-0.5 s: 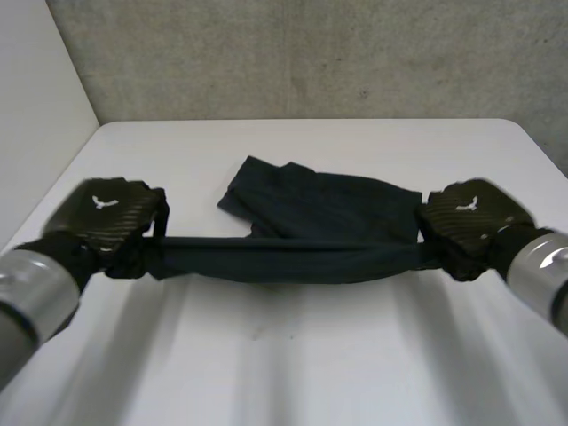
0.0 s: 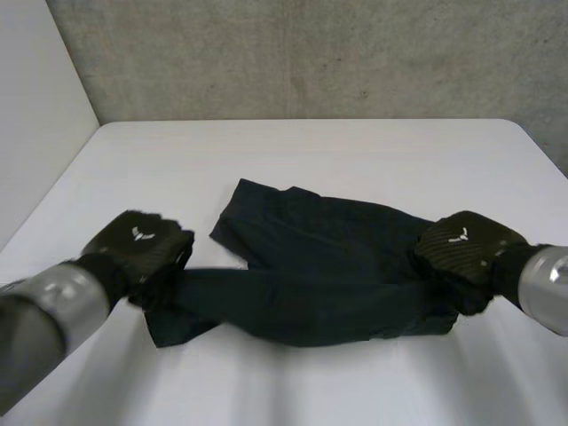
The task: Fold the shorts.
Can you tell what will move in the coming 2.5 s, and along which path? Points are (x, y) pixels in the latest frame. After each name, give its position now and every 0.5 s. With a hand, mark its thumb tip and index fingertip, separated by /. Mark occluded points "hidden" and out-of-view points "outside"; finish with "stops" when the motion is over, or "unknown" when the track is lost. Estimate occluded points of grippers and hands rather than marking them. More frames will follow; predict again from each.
dark shorts: (313, 271) (316, 233) (327, 231) (330, 231) (334, 231) (336, 232)
left robot hand: (172, 285)/(182, 267) (229, 172)/(235, 159) (247, 177)/(262, 109) (230, 202)/(244, 130) (213, 228)/(226, 150) (200, 248)/(211, 167)
right robot hand: (430, 288)/(422, 271) (427, 193)/(419, 178) (440, 179)/(430, 109) (388, 211)/(377, 159) (335, 243)/(325, 209) (293, 269)/(283, 249)

